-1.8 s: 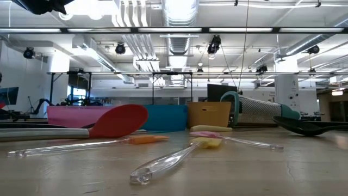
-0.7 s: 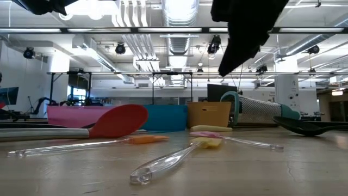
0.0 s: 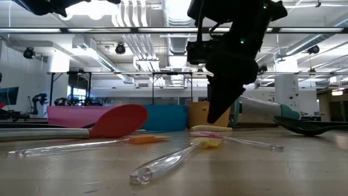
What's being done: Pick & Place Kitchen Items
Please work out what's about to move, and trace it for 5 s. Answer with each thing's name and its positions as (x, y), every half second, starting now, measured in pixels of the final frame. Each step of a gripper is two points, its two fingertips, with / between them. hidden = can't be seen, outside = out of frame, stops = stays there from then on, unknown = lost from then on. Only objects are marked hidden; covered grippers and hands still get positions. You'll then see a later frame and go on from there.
pink spatula with clear handle: (233, 140) (233, 140) (236, 130) (237, 132) (241, 124) (219, 59) (214, 68) (211, 88) hidden hidden hidden
robot's right gripper: (211, 121)/(213, 118) (205, 127)/(208, 127) (204, 151)/(208, 149) (208, 147)/(209, 146) (209, 126)/(209, 126) (193, 59)/(193, 59) (196, 67)/(196, 68) (196, 95)/(196, 95) (193, 110)/(194, 110) (197, 118)/(197, 118) (196, 119)/(199, 118)

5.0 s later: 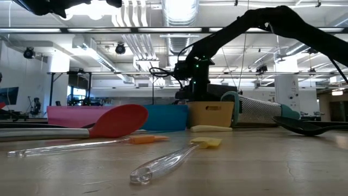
robot's left gripper: outside outside outside outside (138, 2)/outside (111, 14)/(110, 8) (80, 72)/(80, 73) (65, 91)/(64, 94) (50, 115)/(49, 120) (46, 126)/(45, 131) (51, 118)/(48, 121)
robot's right gripper: (196, 119)/(199, 118) (194, 108)/(199, 109) (184, 81)/(188, 82) (200, 30)/(202, 31) outside (248, 6)/(249, 7) (248, 12)/(249, 13) stops

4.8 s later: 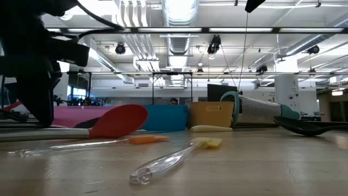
black serving spoon: (49, 127) (48, 128) (48, 128) (48, 128) (48, 128) (50, 122) (63, 94) (86, 66) (81, 66) (72, 82) (73, 89)
robot's left gripper: (50, 120)/(47, 124) (52, 114)/(51, 118) (51, 113)/(49, 117) (50, 119)/(51, 124) (47, 131)/(47, 136) (48, 136)/(48, 138) (66, 114)/(66, 116) (114, 48)/(115, 50) (98, 75)/(100, 76) (92, 94)/(92, 95) (92, 104)/(93, 105)
robot's right gripper: (247, 11)/(248, 12) (247, 11)/(248, 12) (247, 11)/(248, 12) (248, 11)/(248, 12) (248, 12)/(248, 12) (248, 12)/(248, 12) (248, 12)/(248, 12) (248, 12)/(248, 13) (250, 18)/(250, 18) stops

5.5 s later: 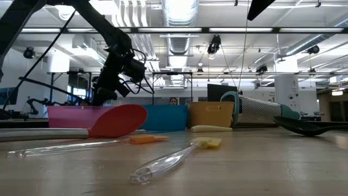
black serving spoon: (72, 95) (68, 102) (65, 107) stops
robot's left gripper: (91, 110)/(92, 111) (86, 103)/(88, 108) (95, 81)/(98, 85) (112, 59)/(116, 62) (111, 74)/(111, 77) (100, 98)/(98, 103) (127, 90)/(124, 93) (111, 100)/(109, 105) (103, 108)/(101, 113) (100, 110)/(98, 116) (101, 110)/(99, 116)
robot's right gripper: (250, 20)/(250, 20) (250, 20)/(250, 20) (250, 20)/(250, 20) (249, 20)/(249, 20) (250, 23)/(250, 23) (244, 23)/(244, 24) (240, 22)/(241, 22) (240, 22)/(241, 22) (226, 48)/(226, 48) (251, 83)/(251, 83) (232, 85)/(231, 85)

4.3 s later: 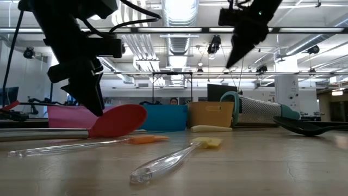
knife with pale yellow handle: (223, 129) (223, 129) (223, 129) (224, 129) (227, 128) (229, 128) (227, 110) (225, 88) (225, 79) (213, 67) (206, 63)
robot's left gripper: (102, 109)/(100, 115) (100, 110)/(99, 116) (101, 110)/(99, 116) (101, 110)/(100, 115) (101, 110)/(100, 116) (100, 111)/(98, 118) (101, 111)/(99, 117) (124, 91)/(122, 94) (158, 63)/(160, 64) (171, 45)/(175, 44) (173, 41)/(177, 40)
robot's right gripper: (229, 68)/(229, 68) (246, 93)/(246, 93) (220, 73)/(219, 73) (211, 99)/(210, 98) (207, 127)/(204, 124) (209, 135)/(208, 134) (207, 107)/(206, 106) (207, 83)/(206, 82) (208, 73)/(206, 72) (193, 56)/(191, 55) (183, 45)/(182, 45)

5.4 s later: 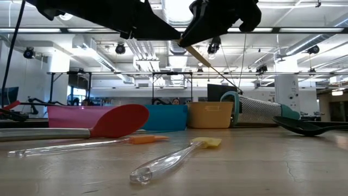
knife with pale yellow handle: (204, 61) (205, 62) (181, 65) (154, 63) (156, 100) (159, 105) hidden hidden hidden hidden hidden
robot's left gripper: (175, 37)/(179, 36) (177, 39)/(179, 39) (164, 45)/(167, 47) (143, 49)/(146, 51) (143, 82)/(146, 82) (147, 90)/(150, 90) (146, 104)/(149, 104) (143, 104)/(145, 103) (138, 112)/(141, 112) (137, 109)/(145, 108) (131, 102)/(139, 100)
robot's right gripper: (182, 45)/(181, 44) (182, 45)/(181, 45) (185, 39)/(180, 38) (193, 42)/(189, 42) stops

